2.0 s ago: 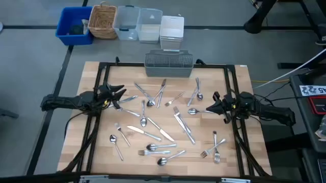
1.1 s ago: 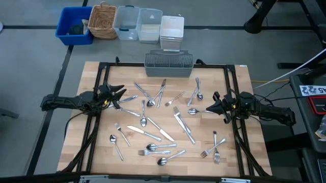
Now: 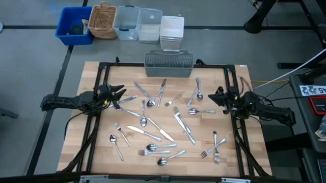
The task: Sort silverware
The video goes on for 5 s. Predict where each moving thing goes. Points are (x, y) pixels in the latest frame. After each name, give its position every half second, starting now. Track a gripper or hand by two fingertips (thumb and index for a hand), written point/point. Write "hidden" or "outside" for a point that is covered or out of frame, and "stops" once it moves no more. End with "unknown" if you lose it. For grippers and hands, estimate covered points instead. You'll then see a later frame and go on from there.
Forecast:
silver spoon: (199, 89) (199, 89) (199, 89) (199, 89) (199, 89) (199, 89) (199, 89) (200, 87) (201, 78) (200, 70) hidden
robot's right gripper: (208, 95)/(208, 95) (221, 75)/(221, 75) (199, 73)/(202, 71) (195, 83)/(199, 82) (198, 89)/(202, 88) (198, 91)/(202, 90) (199, 91)/(199, 91) (201, 89)/(201, 89) (203, 81)/(203, 81) (200, 69)/(201, 69) (203, 64)/(203, 64)

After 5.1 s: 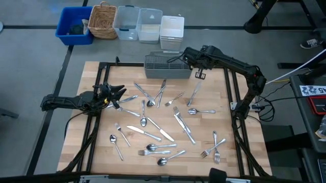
hand on the right: outside (213, 181)/(218, 175) (203, 180)/(206, 168) (197, 179)/(199, 166) (194, 181)/(196, 172) (191, 182)/(194, 178) outside outside outside outside outside
robot's left gripper: (125, 86)/(126, 89) (125, 86)/(126, 89) (125, 86)/(126, 89) (125, 86)/(126, 89) (125, 86)/(126, 89) (123, 88)/(123, 90) (130, 108)/(131, 109) (128, 111)/(128, 114) (126, 109)/(127, 113) (126, 108)/(127, 112) (127, 111)/(127, 111)
robot's right gripper: (204, 62)/(204, 62) (201, 55)/(201, 55) (197, 57)/(197, 57) (195, 61)/(193, 60) (192, 62)/(190, 60) (188, 64)/(187, 61) (194, 61)/(194, 58) (190, 81)/(191, 78) (189, 85)/(189, 82) stops

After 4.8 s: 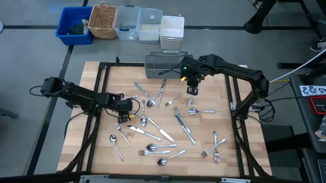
silver fork: (127, 111) (128, 110) (132, 96) (136, 83) (142, 76) (148, 69) (151, 66) (151, 66) stops
robot's left gripper: (126, 110)/(127, 113) (129, 111)/(129, 111) (134, 92)/(134, 92) (134, 60)/(134, 60) (138, 53)/(137, 53) (144, 56)/(144, 56) (147, 58)/(146, 58) (147, 58)/(147, 58) (148, 58)/(147, 59) (149, 57)/(146, 59) (147, 54)/(146, 57)
robot's right gripper: (189, 85)/(189, 82) (192, 84)/(192, 81) (196, 75)/(198, 72) (196, 72)/(197, 69) stops

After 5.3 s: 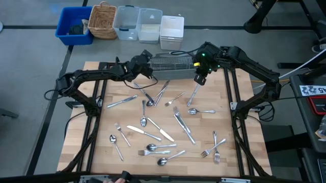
robot's left gripper: (147, 55)/(145, 58) (145, 56)/(143, 59) (131, 68)/(131, 72) (129, 92)/(130, 95) (133, 91)/(133, 94) (133, 91)/(134, 94) (133, 90)/(134, 94) (134, 90)/(134, 93) (134, 90)/(134, 93) (130, 92)/(131, 95) (130, 92)/(130, 95)
robot's right gripper: (195, 73)/(197, 71) (195, 73)/(197, 71) (199, 81)/(201, 79) (196, 89)/(199, 89) (197, 92)/(200, 92) (195, 90)/(197, 91) (192, 93)/(195, 94) (196, 96)/(199, 97) (197, 97)/(198, 98) (194, 95)/(195, 95) (192, 96)/(193, 97)

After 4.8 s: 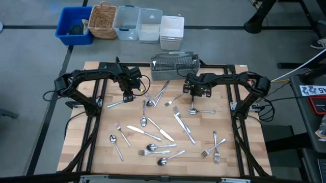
silver table knife: (193, 96) (191, 96) (187, 101) (178, 103) (165, 99) stops
silver spoon: (201, 111) (201, 112) (198, 114) (195, 116) stops
silver fork: (182, 119) (182, 119) (182, 119) (181, 119) (174, 117) stops
robot's right gripper: (193, 95)/(194, 95) (191, 97)/(192, 97) (187, 103)/(188, 103) (178, 97)/(179, 97) (166, 88)/(167, 88) (166, 89)/(167, 89) (164, 97)/(166, 94) (163, 100)/(165, 96) (163, 100)/(166, 96) (164, 100)/(166, 97) (166, 98)/(166, 98)

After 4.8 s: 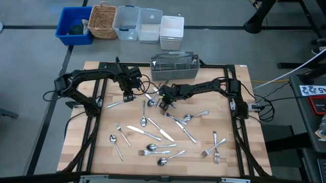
silver table knife: (165, 98) (165, 97) (166, 93) (166, 78) (166, 63) (166, 60) hidden hidden hidden hidden hidden
robot's left gripper: (130, 92)/(130, 95) (130, 92)/(130, 95) (126, 90)/(126, 94) (122, 85)/(123, 88) (122, 84)/(123, 87) (122, 84)/(123, 87) (122, 84)/(123, 87) (122, 84)/(123, 87) (118, 88)/(120, 91) (119, 94)/(120, 97) (121, 98)/(122, 101)
robot's right gripper: (165, 99)/(167, 97) (165, 99)/(166, 99) (163, 95)/(164, 95) (163, 72)/(164, 72) (165, 58)/(166, 57) (163, 58)/(164, 57) (163, 62)/(165, 61) (162, 63)/(165, 60) (160, 67)/(162, 64) (165, 70)/(168, 67) (165, 76)/(167, 72)

